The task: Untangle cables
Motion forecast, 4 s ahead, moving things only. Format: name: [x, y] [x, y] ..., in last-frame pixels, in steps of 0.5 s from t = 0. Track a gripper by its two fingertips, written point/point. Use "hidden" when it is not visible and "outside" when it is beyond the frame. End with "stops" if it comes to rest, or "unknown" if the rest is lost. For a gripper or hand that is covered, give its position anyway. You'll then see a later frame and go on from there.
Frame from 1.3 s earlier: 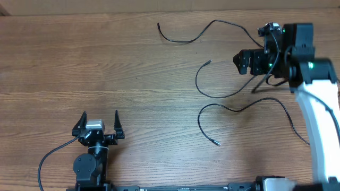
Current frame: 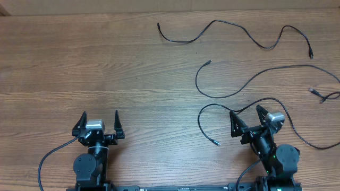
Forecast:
robot's right gripper: [232, 112]/[256, 106] [238, 110]/[265, 104] [238, 110]/[266, 104] [238, 110]/[267, 104] [238, 110]/[267, 104] [241, 109]/[270, 104] stops

